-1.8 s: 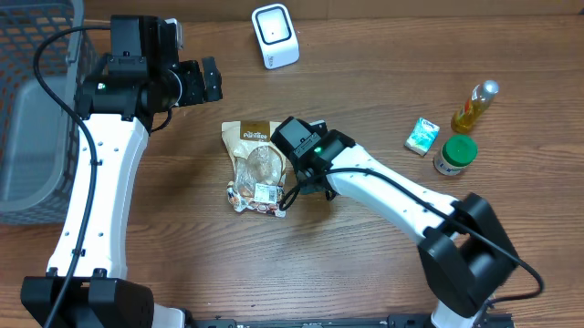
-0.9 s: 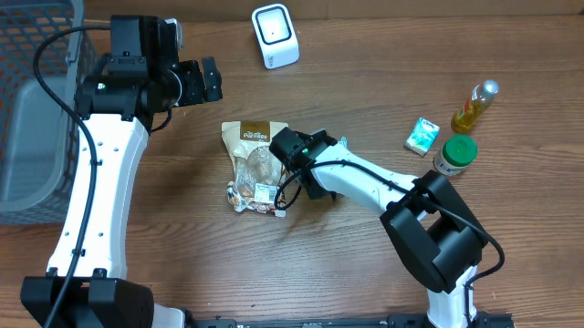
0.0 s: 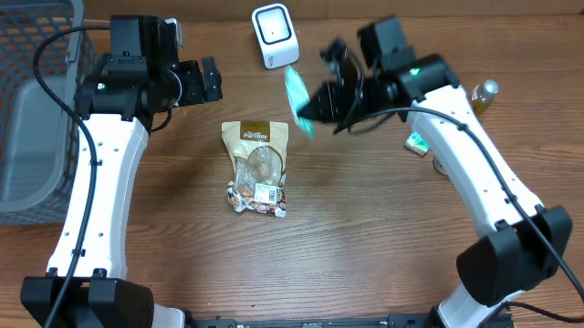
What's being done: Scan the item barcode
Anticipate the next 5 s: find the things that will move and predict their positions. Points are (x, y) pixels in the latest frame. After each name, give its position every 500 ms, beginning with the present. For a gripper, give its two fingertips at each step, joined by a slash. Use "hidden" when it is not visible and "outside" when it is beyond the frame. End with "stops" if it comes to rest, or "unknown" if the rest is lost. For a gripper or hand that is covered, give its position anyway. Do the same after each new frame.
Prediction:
teal snack packet: (298, 101) (270, 34) (267, 16) (269, 26) (271, 39) (273, 43) (275, 44) (279, 43) stops
robot's right gripper: (302, 111)/(302, 111) (270, 32)/(270, 32) (270, 24)/(270, 24) (272, 42)/(272, 42) (273, 49)/(273, 49) (275, 53)/(275, 53) (282, 51)/(282, 51) (284, 53)/(284, 53) stops

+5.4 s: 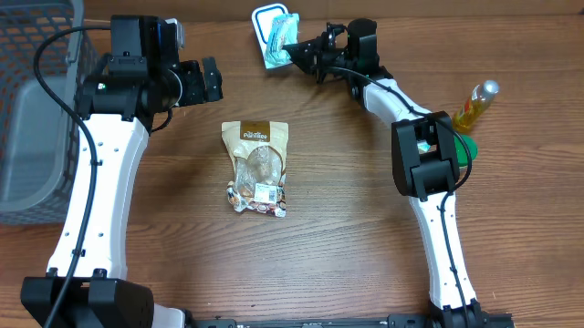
teal snack packet: (281, 41) (286, 15) (324, 49) (367, 123) (380, 160) (378, 164) (378, 164) (378, 164) (378, 164) (393, 171) (411, 179)
robot's right gripper: (287, 50)/(287, 50) (291, 24)/(292, 25) (343, 79)/(343, 79) (379, 154)/(379, 154) (378, 160)/(402, 159) (369, 156)/(407, 155) (353, 144)/(395, 146) (327, 138)/(365, 145) (332, 150)/(350, 151) (369, 157)/(387, 160) (339, 133)/(357, 135)

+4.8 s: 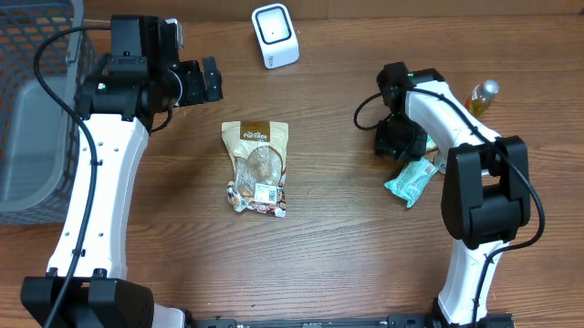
tan PanTree pouch: (255, 168) (255, 168) (255, 167) (270, 165) (290, 162) (300, 160) stops
robot's left gripper: (174, 88)/(220, 78) (174, 88)/(220, 78) (174, 88)/(220, 78) (174, 88)/(220, 78) (174, 88)/(220, 78) (174, 88)/(220, 78) (174, 88)/(220, 78) (174, 88)/(220, 78) (174, 87)/(220, 77) (205, 98)/(238, 92) (282, 155)/(289, 154)
robot's right gripper: (385, 157)/(405, 160) (277, 124)/(290, 125) (260, 152)/(266, 151) (271, 152)/(271, 152) (301, 150)/(301, 150) (312, 146)/(314, 146) (322, 149)/(326, 149) (317, 138)/(336, 141) (338, 121)/(363, 126) (332, 118)/(362, 119) (332, 117)/(362, 117)

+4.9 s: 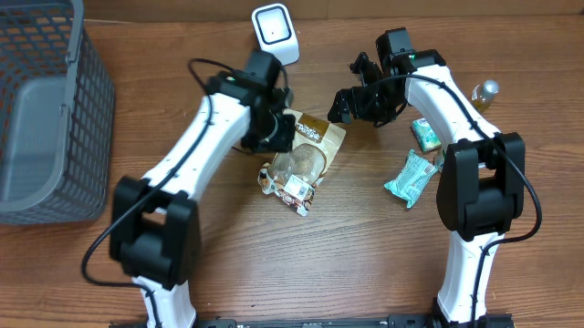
tan PanTree pouch: (301, 160) (301, 160) (301, 160) (301, 160) (297, 157) (296, 155) (297, 154) (297, 152) (296, 152) (295, 151) (301, 137)
robot's left gripper: (282, 148)/(290, 147) (275, 161)/(276, 161) (266, 165)/(266, 165) (269, 173)/(269, 173) (265, 184)/(265, 184) (265, 176)/(266, 176) (266, 174)/(266, 174) (265, 172)/(266, 172) (265, 171)/(266, 171) (259, 168)/(265, 168) (218, 114)/(228, 112)
robot's right gripper: (333, 117)/(362, 117) (328, 126)/(356, 127) (327, 123)/(353, 124) (319, 127)/(346, 127) (319, 132)/(345, 131) (310, 138)/(329, 139) (295, 150)/(313, 152) (304, 148)/(313, 150) (303, 148)/(311, 151) (303, 149)/(309, 151) (309, 137)/(312, 137)

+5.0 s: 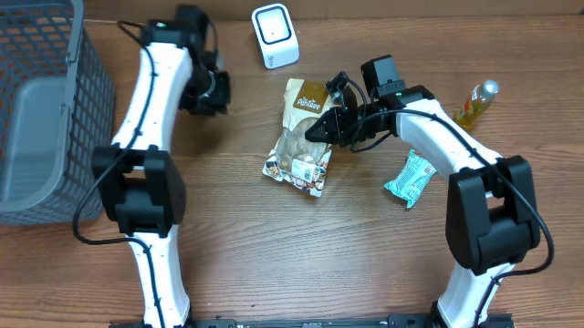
tan PanTree pouch: (301, 136) (302, 134) (296, 127) (287, 38) (266, 3) hidden hidden (260, 10) (255, 11) (262, 9) (287, 49)
robot's left gripper: (214, 112)/(225, 110) (161, 110)/(199, 100) (156, 110)/(197, 100) stops
robot's right gripper: (310, 137)/(312, 137) (311, 135)/(311, 135) (303, 124)/(303, 124) (294, 29)/(294, 29) outside outside (273, 1)/(273, 1) (257, 21)/(257, 21) (257, 28)/(257, 28) (259, 25)/(259, 25) (287, 1)/(287, 1)

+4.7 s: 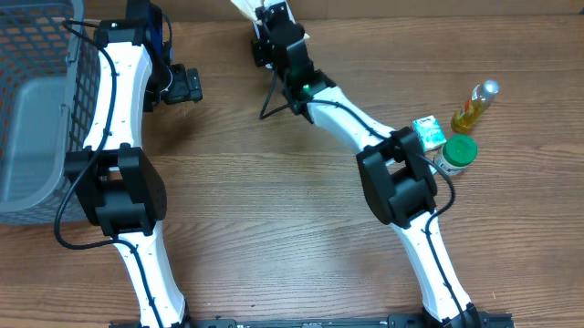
tan PanTree pouch: (266, 7) (301, 76) (331, 131) (345, 131) (358, 131) (360, 133) (368, 164) (370, 172) stops
robot's right gripper: (265, 20)/(265, 20) (310, 29)/(310, 29) (337, 132)/(341, 132) (352, 128)/(382, 125) (348, 104)/(383, 106) (341, 132)/(374, 134) (350, 178)/(389, 179) (345, 162)/(386, 163) (332, 124)/(371, 127) stops

